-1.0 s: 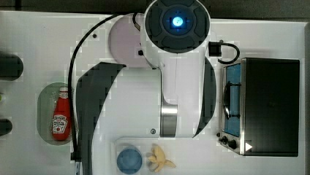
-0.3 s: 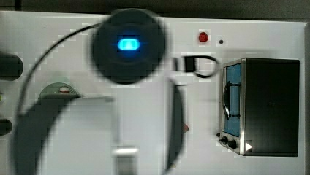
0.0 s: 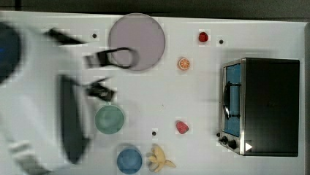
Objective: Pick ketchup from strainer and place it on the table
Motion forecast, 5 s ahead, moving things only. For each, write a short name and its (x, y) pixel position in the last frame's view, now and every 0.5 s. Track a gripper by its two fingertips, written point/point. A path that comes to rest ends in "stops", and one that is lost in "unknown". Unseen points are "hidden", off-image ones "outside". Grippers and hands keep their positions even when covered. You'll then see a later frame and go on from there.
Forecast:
red ketchup bottle: hidden (62, 115) (62, 115) (62, 115) (62, 115) (61, 115) (60, 106) (57, 90) (54, 74) hidden hidden
gripper: (104, 92)/(74, 78) (44, 120)/(14, 118) (47, 130)/(21, 130) (59, 130)/(37, 129) (68, 126)/(47, 123) (70, 125)/(52, 123) (66, 127)/(52, 126) (49, 116)/(31, 113) (59, 89)/(38, 85) (138, 67)/(122, 60) (201, 84)/(186, 76)

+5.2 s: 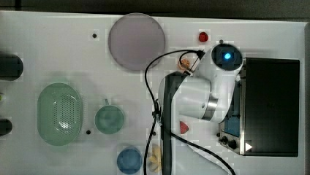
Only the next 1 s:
gripper: (203, 94)/(189, 86) (178, 101)/(165, 95) (171, 101)/(152, 94)

